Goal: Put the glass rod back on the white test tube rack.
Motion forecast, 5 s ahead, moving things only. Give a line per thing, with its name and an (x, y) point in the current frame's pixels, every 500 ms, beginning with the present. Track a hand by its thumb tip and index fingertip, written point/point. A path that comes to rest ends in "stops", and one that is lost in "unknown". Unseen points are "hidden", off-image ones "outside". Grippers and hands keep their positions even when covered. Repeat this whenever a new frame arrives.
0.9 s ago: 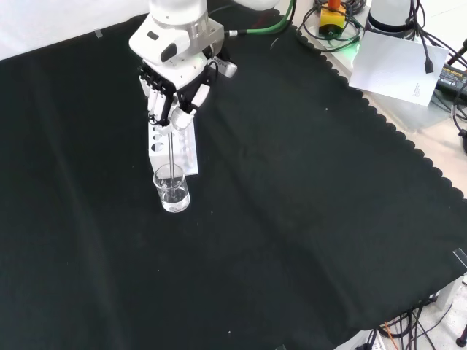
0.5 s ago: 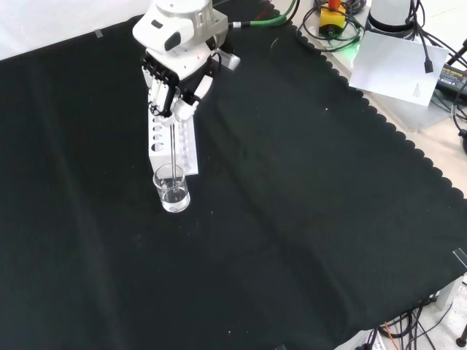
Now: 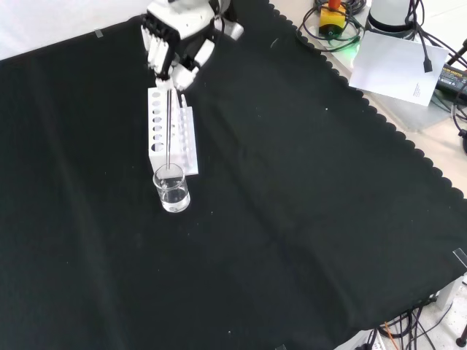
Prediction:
glass rod: (169, 125) (167, 107) (170, 83) (174, 73) (180, 84) (181, 90) (178, 94) (173, 100) (171, 104) (167, 99) (168, 96)
white robot hand: (164, 86)/(177, 85) (161, 66)/(174, 66) (165, 40)/(178, 41) (169, 30)/(182, 31) (174, 40)/(188, 40) (175, 47)/(188, 47) (172, 52)/(185, 51) (165, 61)/(178, 60) (162, 65)/(175, 64) (160, 60)/(173, 60) (161, 58)/(174, 57)

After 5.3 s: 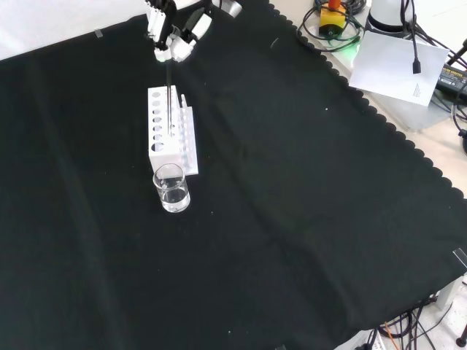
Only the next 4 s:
glass rod: (169, 96) (171, 104) (171, 105) (172, 116) (173, 126) (173, 129) stops
white robot hand: (163, 57)/(176, 56) (163, 65)/(177, 64) (163, 67)/(176, 66) (165, 81)/(178, 80) (167, 93)/(180, 91) (167, 97)/(181, 94) (164, 97)/(180, 94) (159, 97)/(178, 93) (154, 96)/(177, 92)

